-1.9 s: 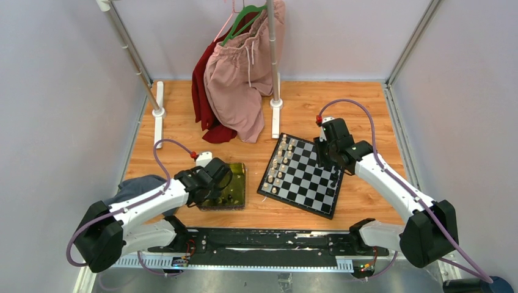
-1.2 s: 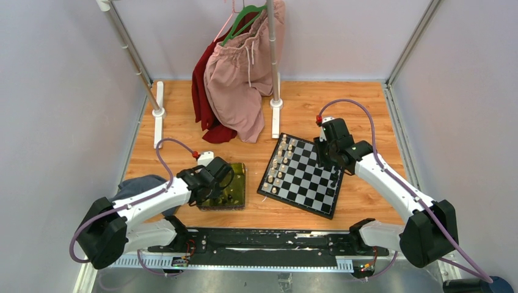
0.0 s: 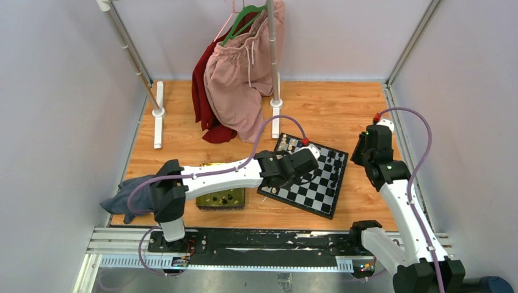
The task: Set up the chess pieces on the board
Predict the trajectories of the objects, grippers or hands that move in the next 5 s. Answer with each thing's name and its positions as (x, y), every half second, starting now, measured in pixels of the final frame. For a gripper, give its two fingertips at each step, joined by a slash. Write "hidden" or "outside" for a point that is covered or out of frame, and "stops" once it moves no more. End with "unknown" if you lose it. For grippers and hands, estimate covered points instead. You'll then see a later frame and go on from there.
left gripper: (294, 182)/(297, 182) (320, 178)/(323, 179) (324, 176)/(327, 177) (328, 175)/(331, 176) (329, 175)/(333, 176) (330, 175)/(333, 176) (330, 176)/(333, 177) (327, 176)/(333, 177) (320, 174)/(325, 176) stops
right gripper: (352, 160)/(357, 163) (360, 159)/(365, 162) (359, 160)/(364, 163) (359, 162)/(363, 164) (359, 162)/(363, 164) (359, 162)/(363, 164) (359, 162)/(364, 164) (359, 162)/(364, 164) stops

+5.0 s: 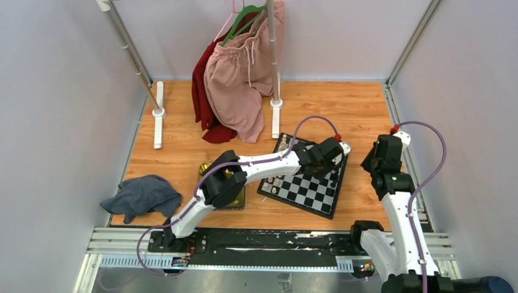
left gripper: (320, 174)/(325, 176) (322, 175)/(327, 176) (315, 174)/(321, 176) (297, 172)/(303, 174) (266, 175)/(272, 176) (232, 180)/(238, 180) (218, 181)/(223, 181) (216, 182)/(222, 181) (215, 182)/(221, 181) stops
right gripper: (362, 165)/(367, 168) (362, 165)/(367, 168) (362, 164)/(367, 167) (363, 163)/(367, 165) (358, 161)/(362, 163) (351, 159)/(356, 161) (349, 157)/(354, 160) stops

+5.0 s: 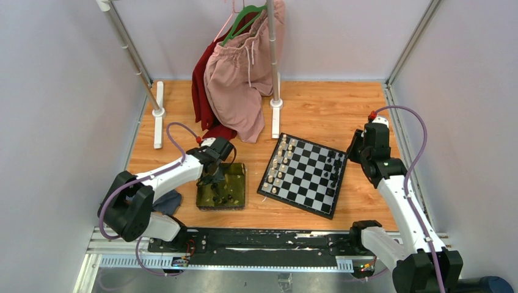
left gripper: (215, 186)/(222, 185) (217, 185)/(220, 184) (216, 173)/(219, 173) (248, 172)/(251, 173) (290, 175)/(293, 176) (319, 178)/(323, 178) (323, 178)/(327, 179) stops
right gripper: (347, 156)/(352, 159) (347, 156)/(352, 159) (348, 156)/(353, 159) (354, 159)/(359, 161) (362, 162)/(366, 165) (367, 164)/(372, 167) stops

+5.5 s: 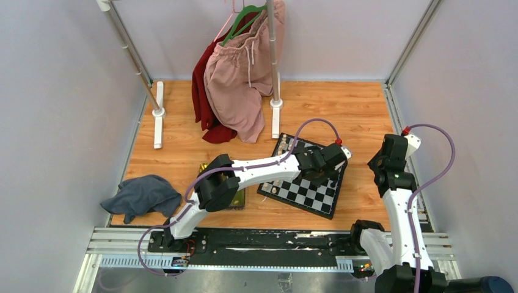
left gripper: (321, 178)/(324, 179) (320, 179)/(323, 180) (321, 179)/(325, 179) (323, 178)/(327, 179) (321, 178)/(327, 179) (307, 179)/(313, 180) (277, 176)/(283, 177) (237, 180)/(243, 181) (219, 187)/(225, 187) (215, 190)/(220, 190) (214, 189)/(220, 189)
right gripper: (368, 164)/(373, 167) (368, 164)/(373, 167) (368, 165)/(373, 167) (367, 165)/(372, 168) (367, 165)/(372, 168) (367, 165)/(372, 167) (367, 163)/(372, 166) (364, 161)/(369, 164) (359, 161)/(364, 163) stops

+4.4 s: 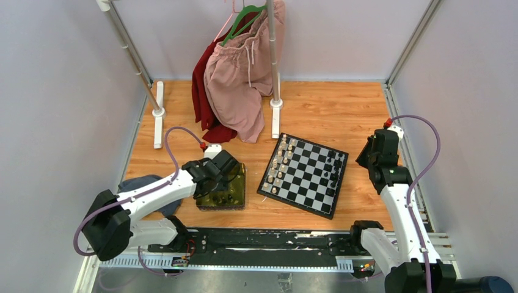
left gripper: (215, 190)/(220, 190) (215, 189)/(220, 189) (214, 189)/(219, 189) (214, 189)/(218, 189) (214, 188)/(217, 188) (228, 178)/(231, 178) (271, 180)/(274, 180) (309, 186)/(312, 187) (320, 187)/(323, 188) (325, 187)/(328, 188) (328, 186)/(331, 187)
right gripper: (356, 161)/(361, 163) (357, 161)/(362, 163) (356, 161)/(361, 163) (356, 160)/(361, 163) (356, 160)/(361, 163) (357, 160)/(362, 163) (358, 160)/(363, 163) (365, 162)/(369, 164) (369, 163)/(374, 166) stops

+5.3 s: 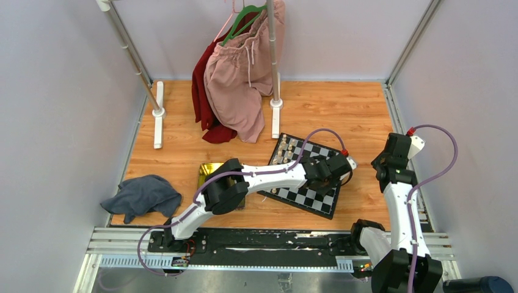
left gripper: (329, 186)/(333, 187) (327, 186)/(332, 187) (320, 185)/(326, 187) (288, 182)/(293, 184) (231, 180)/(237, 180) (215, 190)/(220, 190) (214, 192)/(220, 192) (215, 193)/(220, 193) (215, 193)/(219, 193) (215, 188)/(219, 188) (215, 179)/(219, 179)

